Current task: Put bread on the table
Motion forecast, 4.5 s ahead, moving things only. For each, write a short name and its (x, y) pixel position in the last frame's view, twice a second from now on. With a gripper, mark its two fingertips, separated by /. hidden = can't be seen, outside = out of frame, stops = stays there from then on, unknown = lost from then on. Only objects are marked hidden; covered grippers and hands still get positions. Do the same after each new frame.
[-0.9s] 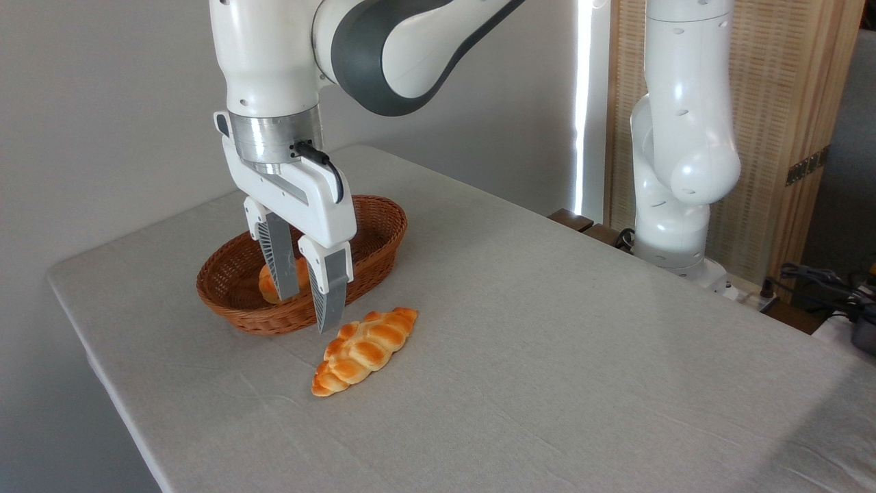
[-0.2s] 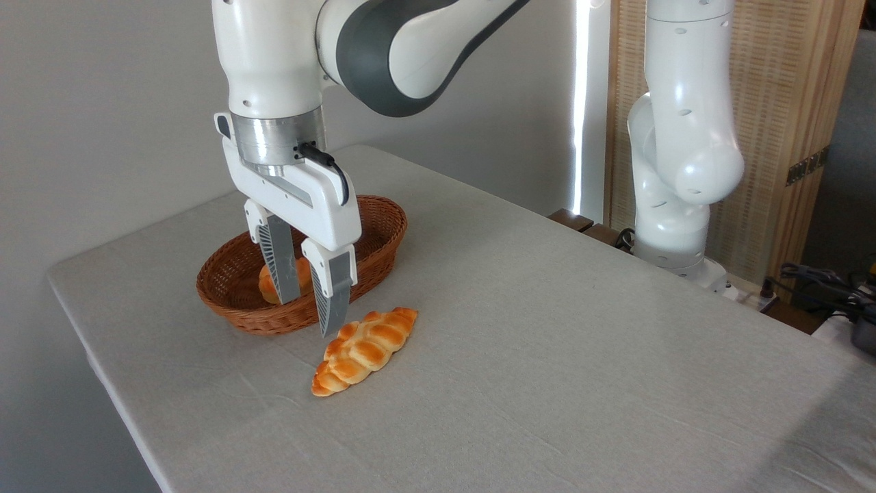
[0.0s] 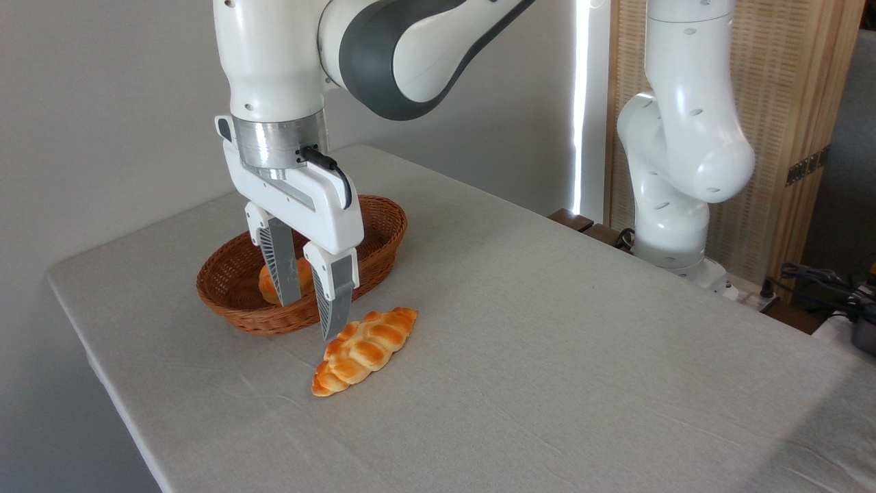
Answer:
round orange bread roll: (286, 279) (286, 279) (286, 279) (286, 279) (286, 279) (314, 281) (343, 282) (371, 283) (431, 320) (436, 350)
robot gripper: (330, 340)/(290, 304) (328, 337)/(289, 301) (312, 312)/(279, 277) (289, 288)/(264, 253) (285, 301)/(266, 271) (313, 300)/(293, 274) (340, 299)/(320, 277) (368, 299)/(348, 279) (428, 341)/(408, 319) (409, 343)/(381, 313)

